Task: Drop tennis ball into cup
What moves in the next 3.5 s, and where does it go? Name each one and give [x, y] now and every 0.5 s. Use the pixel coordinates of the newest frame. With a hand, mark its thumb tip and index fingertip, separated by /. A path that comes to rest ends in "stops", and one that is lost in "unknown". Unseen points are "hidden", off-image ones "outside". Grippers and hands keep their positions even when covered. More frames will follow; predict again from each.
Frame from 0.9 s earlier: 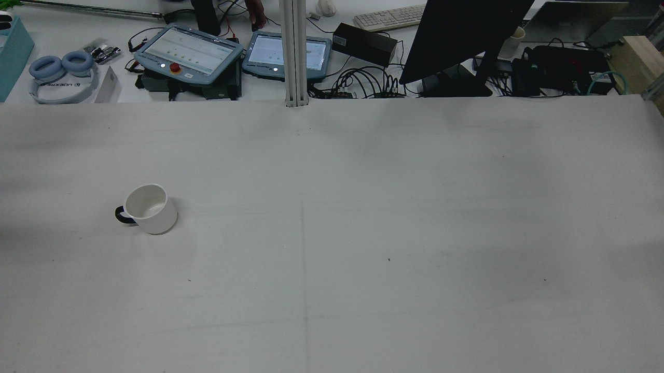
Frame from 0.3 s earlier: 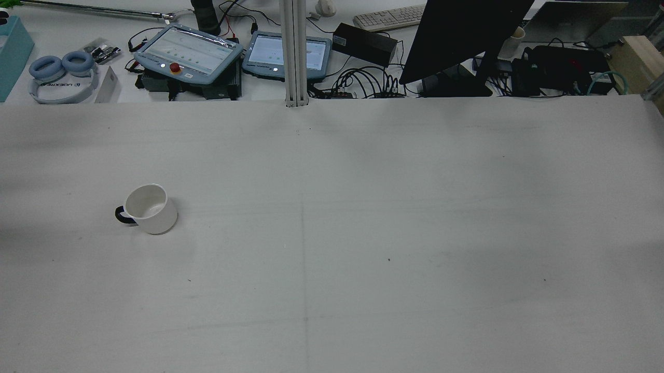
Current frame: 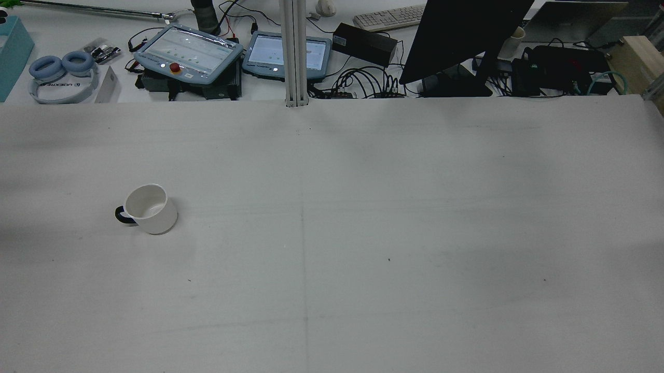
yellow tennis ball: hidden [0, 85] [75, 135] [117, 167] [132, 178] [143, 188] [146, 198] [149, 208]
robot hand: [0, 59]/[6, 16] [0, 92]/[36, 67] [81, 148]/[122, 125] [123, 180]/[162, 157] [137, 187]/[166, 149] [141, 184]/[160, 129] [111, 154]/[127, 98] [80, 123]/[95, 66]

